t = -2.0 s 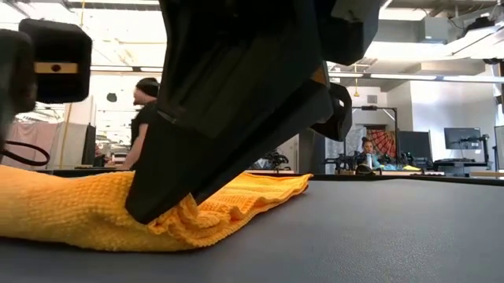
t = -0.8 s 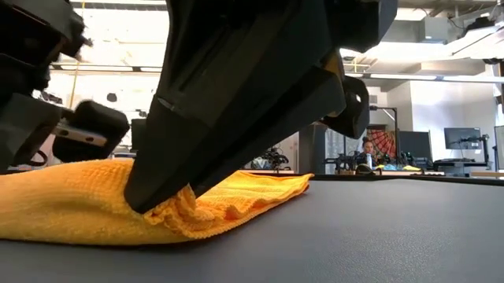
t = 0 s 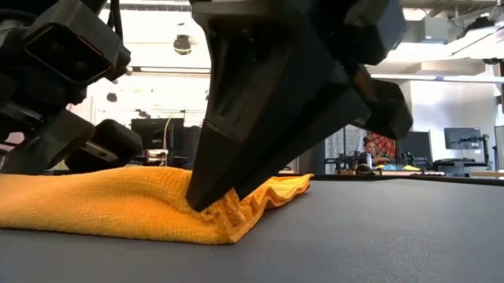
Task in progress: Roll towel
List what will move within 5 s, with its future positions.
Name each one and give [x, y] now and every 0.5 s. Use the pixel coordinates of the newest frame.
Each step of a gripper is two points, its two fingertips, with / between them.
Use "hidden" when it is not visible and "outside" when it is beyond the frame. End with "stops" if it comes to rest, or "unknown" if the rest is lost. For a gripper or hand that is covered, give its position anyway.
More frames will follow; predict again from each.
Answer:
orange towel: [138, 203] [140, 200] [140, 200] [138, 201] [140, 200] [148, 203] stops
left gripper: [0, 198]/[0, 190] [0, 126]/[27, 134] [78, 159]/[104, 159] [87, 185]/[107, 181] [102, 195]/[123, 190] [120, 208]/[137, 200] [120, 208]/[137, 200] [120, 208]/[138, 200] [121, 207]/[138, 201] [117, 207]/[134, 201] [113, 207]/[131, 201]
right gripper: [195, 206]/[232, 203] [217, 215]/[252, 208] [214, 215]/[251, 208] [211, 216]/[250, 209] [214, 198]/[272, 198] [245, 104]/[288, 138] [241, 130]/[229, 110] [238, 215]/[236, 167] [250, 204]/[246, 172] [249, 190]/[249, 170] [247, 175]/[252, 167]

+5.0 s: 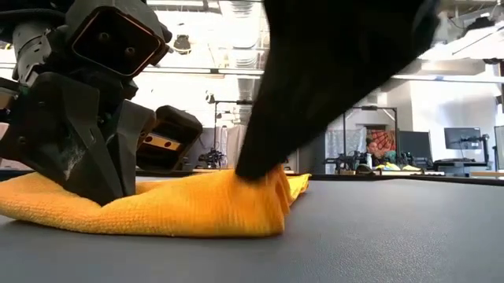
orange towel: [147, 203] [147, 200] [146, 198] [149, 198] [239, 206] [293, 204] [263, 203] [249, 204] [256, 206] stops
left gripper: [113, 207]/[131, 201] [113, 207]/[131, 201] [112, 186]/[124, 180] [95, 122]/[110, 115] [91, 87]/[106, 73] [181, 86]/[201, 79] [243, 151]/[272, 146] [240, 201]/[275, 185] [241, 219]/[278, 200] [243, 222]/[280, 202] [240, 226]/[280, 203]
right gripper: [247, 175]/[252, 167] [261, 216]/[268, 177] [240, 227]/[255, 190] [250, 227]/[265, 193] [378, 236]/[400, 202] [435, 233]/[461, 206] [395, 226]/[428, 203] [367, 216]/[407, 205] [381, 195]/[421, 208] [416, 172]/[450, 161] [355, 107]/[407, 107]

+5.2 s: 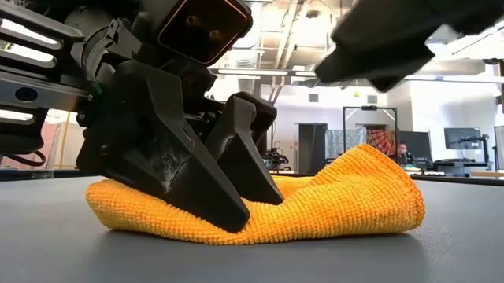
orange towel: [257, 204] [257, 204] [256, 207] [260, 210] [286, 213] [301, 214] [291, 209] [282, 202] [282, 198] [284, 197] [286, 198]
left gripper: [239, 227]/[280, 203] [239, 226]/[279, 202] [240, 223]/[279, 200] [231, 205]/[272, 186] [202, 114]/[236, 107] [122, 58]/[161, 64] [47, 113]/[115, 108] [128, 199]/[194, 175] [135, 219]/[187, 180] [142, 202]/[180, 177] [133, 170]/[166, 167]
right gripper: [321, 76]/[382, 86] [409, 129]/[359, 130] [399, 191]/[363, 178] [403, 233]/[373, 208] [432, 231]/[405, 207] [442, 227]/[421, 205] [415, 211]/[412, 197] [383, 194]/[397, 192] [376, 185]/[395, 187] [375, 182]/[404, 186] [378, 187]/[415, 191]

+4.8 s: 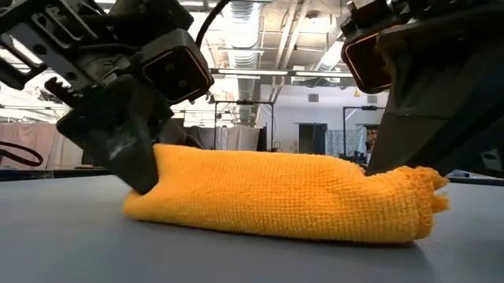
orange towel: [285, 196] [289, 201] [288, 203] [287, 204] [287, 207] [292, 201] [297, 194] [293, 193] [286, 198] [289, 202] [332, 188]
left gripper: [146, 191]/[175, 175] [114, 137]/[153, 154] [128, 115]/[172, 132] [157, 136]/[201, 141] [182, 177]/[224, 173] [192, 189]/[230, 180] [206, 187]/[239, 178] [202, 191]/[234, 181] [195, 194]/[228, 185] [177, 175]/[219, 173] [126, 104]/[192, 117]
right gripper: [374, 181]/[409, 185] [383, 196]/[424, 199] [383, 200]/[427, 204] [378, 200]/[422, 204] [372, 199]/[417, 203] [363, 140]/[391, 165] [344, 73]/[352, 108] [346, 108]/[337, 118] [364, 181]/[344, 164] [369, 211]/[364, 188] [422, 164]/[434, 158]

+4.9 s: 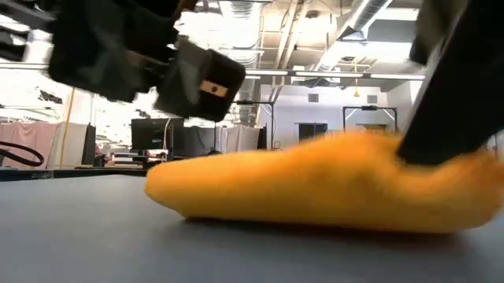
orange towel: [328, 186] [348, 197] [361, 198] [361, 202] [359, 204] [353, 184] [351, 190] [332, 198] stops
left gripper: [126, 99]/[193, 116] [124, 126]/[189, 121] [181, 215]/[240, 177] [201, 206]/[237, 178] [210, 193]/[229, 176] [191, 193]/[211, 173] [205, 189]/[222, 173] [205, 192]/[221, 176] [167, 177]/[198, 181] [167, 181]/[206, 175] [178, 190]/[223, 165]
right gripper: [413, 162]/[425, 156] [458, 173]/[469, 167] [437, 173]/[450, 168] [463, 193]/[483, 188] [474, 207]/[500, 202] [474, 98]/[502, 94] [422, 67]/[451, 58] [386, 157]/[410, 154] [388, 184]/[424, 187] [389, 185]/[429, 189] [387, 185]/[429, 190]

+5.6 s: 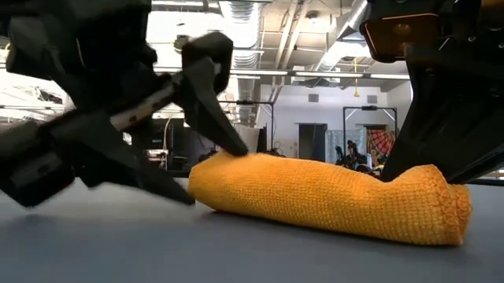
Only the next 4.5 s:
orange towel: [331, 198] [344, 199] [351, 198] [343, 195] [323, 190] [291, 185] [243, 181] [243, 180] [249, 178] [250, 178]
left gripper: [192, 202]/[243, 153] [222, 204]/[243, 167] [232, 204]/[240, 175] [214, 204]/[228, 176] [191, 204]/[206, 177] [170, 201]/[186, 176] [153, 194]/[168, 175] [153, 193]/[168, 174] [163, 189]/[176, 170] [164, 189]/[177, 171]
right gripper: [386, 186]/[429, 190] [386, 180]/[432, 189] [389, 175]/[433, 186] [383, 172]/[419, 180] [355, 170]/[384, 173] [318, 167]/[342, 167] [266, 161]/[291, 161] [272, 127]/[282, 130] [265, 119]/[276, 122] [265, 140]/[277, 143]

